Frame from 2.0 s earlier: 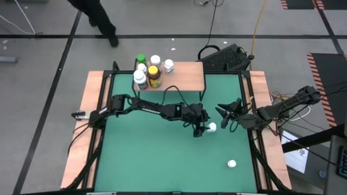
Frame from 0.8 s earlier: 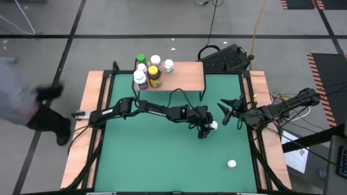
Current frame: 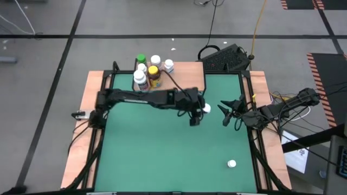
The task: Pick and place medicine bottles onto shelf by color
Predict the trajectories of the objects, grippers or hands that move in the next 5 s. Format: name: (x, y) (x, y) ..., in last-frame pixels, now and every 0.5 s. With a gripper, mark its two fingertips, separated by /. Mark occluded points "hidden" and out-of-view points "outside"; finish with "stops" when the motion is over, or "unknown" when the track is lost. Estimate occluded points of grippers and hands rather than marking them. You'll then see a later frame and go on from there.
white square medicine bottle: (205, 109) (184, 90) (177, 80) (173, 75) stops
robot's left gripper: (207, 106)/(208, 113) (185, 86)/(186, 92) (174, 73)/(177, 79) (172, 71)/(175, 77) (172, 71)/(175, 77) (172, 69)/(176, 77) (160, 75)/(163, 84) (133, 91)/(136, 97) (133, 80)/(136, 85) (135, 79)/(138, 84) (137, 78)/(140, 83)

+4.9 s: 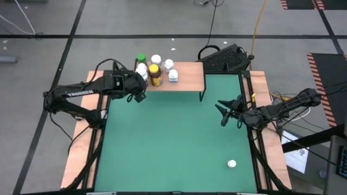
robot's left gripper: (136, 79)/(139, 83) (150, 78)/(154, 83) (162, 102)/(165, 108) (159, 107)/(161, 112) stops
robot's right gripper: (216, 104)/(218, 101) (202, 108)/(203, 104) (182, 91)/(184, 88) (182, 74)/(182, 74) (180, 74)/(180, 74) (179, 74)/(179, 74) (177, 75)/(177, 75) (178, 72)/(178, 72) (177, 78)/(177, 78) (176, 77)/(176, 77) (174, 79)/(174, 79)

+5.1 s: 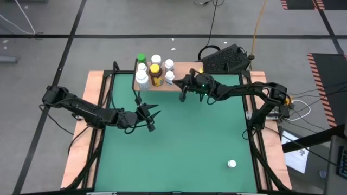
robot's left gripper: (159, 105)/(161, 110) (159, 103)/(162, 108) (160, 102)/(162, 107) (160, 102)/(162, 107) (159, 101)/(162, 106) (159, 102)/(162, 107) (159, 103)/(161, 108) (167, 110)/(169, 115) (177, 115)/(179, 120) (206, 131)/(206, 139) (230, 152)/(227, 163)
robot's right gripper: (174, 80)/(174, 80) (173, 77)/(173, 77) (172, 76)/(172, 76) (166, 82)/(166, 82) (167, 79)/(167, 79) (170, 76)/(170, 76) (173, 79)/(173, 79) (194, 102)/(194, 102) (204, 133)/(204, 132) (216, 128)/(217, 125) (221, 115)/(223, 112)

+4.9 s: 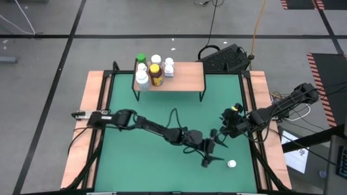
robot's left gripper: (227, 147)/(224, 159) (236, 156)/(232, 167) (233, 158)/(229, 168) (232, 154)/(228, 164) (227, 149)/(226, 155) (225, 142)/(225, 149) (224, 143)/(224, 149) (222, 139)/(222, 145) stops
robot's right gripper: (220, 116)/(222, 114) (221, 114)/(223, 112) (218, 111)/(220, 109) (209, 125)/(210, 122) (216, 139)/(215, 136) (221, 144)/(221, 140) (239, 158)/(241, 154) (232, 166)/(239, 161) (230, 170)/(237, 165) (229, 166)/(236, 162) (230, 166)/(236, 162)

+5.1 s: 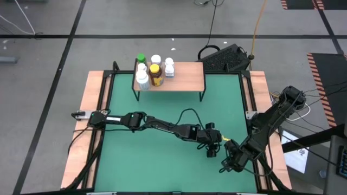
robot's left gripper: (221, 138)/(221, 145) (221, 138)/(221, 145) (221, 138)/(221, 145) (220, 138)/(221, 145) (213, 127)/(213, 133) (203, 124)/(203, 127) (192, 124)/(193, 125) (188, 128)/(188, 129) stops
robot's right gripper: (231, 165)/(236, 161) (231, 166)/(235, 163) (231, 166)/(235, 162) (232, 166)/(236, 163) (233, 157)/(236, 154) (229, 138)/(232, 133) (210, 113)/(212, 108) (189, 87)/(188, 82) (188, 83)/(187, 78) stops

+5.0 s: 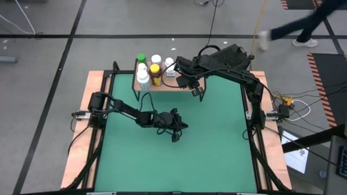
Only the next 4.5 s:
small white round bottle: hidden hidden hidden (187, 82) (187, 82) (187, 82) (187, 82) (187, 82) (187, 82) (176, 81)
robot's right gripper: (190, 85)/(188, 79) (188, 84)/(186, 77) (191, 79)/(192, 71) (192, 86)/(196, 80) (191, 103)/(191, 96) (192, 96)/(195, 89) (188, 88)/(193, 80) (185, 83)/(190, 76) (186, 80)/(188, 76) (176, 79)/(178, 74)

